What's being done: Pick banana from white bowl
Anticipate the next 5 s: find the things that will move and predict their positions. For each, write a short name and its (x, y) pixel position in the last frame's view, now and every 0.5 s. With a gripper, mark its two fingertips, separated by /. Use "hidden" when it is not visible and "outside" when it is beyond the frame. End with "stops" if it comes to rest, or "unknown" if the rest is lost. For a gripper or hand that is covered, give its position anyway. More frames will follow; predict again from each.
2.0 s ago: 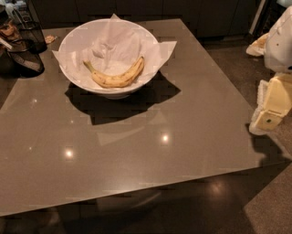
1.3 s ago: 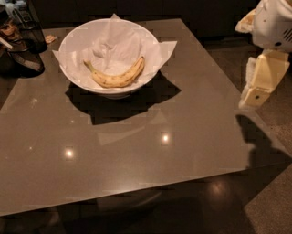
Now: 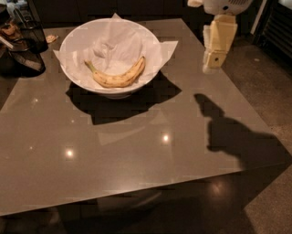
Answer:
robot gripper: (209, 71)/(190, 3) (205, 69)/(187, 1) (193, 61)/(177, 0) (183, 57)/(163, 0) (170, 56)/(146, 2) (156, 58)/(128, 5) (145, 62)/(118, 15) (137, 66)/(114, 28) (131, 71)/(111, 40) (127, 75)/(111, 49) (124, 77)/(110, 53)

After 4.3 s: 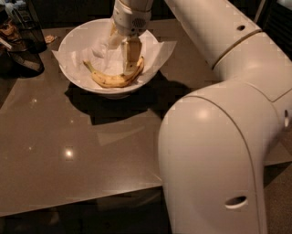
yellow banana: (116, 78) (116, 78) (116, 78) (116, 78) (116, 78) (116, 78) (117, 78) (119, 78) (118, 76) (116, 71) (115, 65)
robot gripper: (128, 75)/(111, 47) (125, 77)/(111, 52) (124, 80)/(111, 57) (125, 84)/(113, 63) (127, 86)/(115, 68) (128, 87)/(117, 71) (128, 86)/(120, 74) (129, 85)/(122, 76) (129, 83)/(122, 74) (128, 80)/(121, 69) (129, 75)/(121, 64)

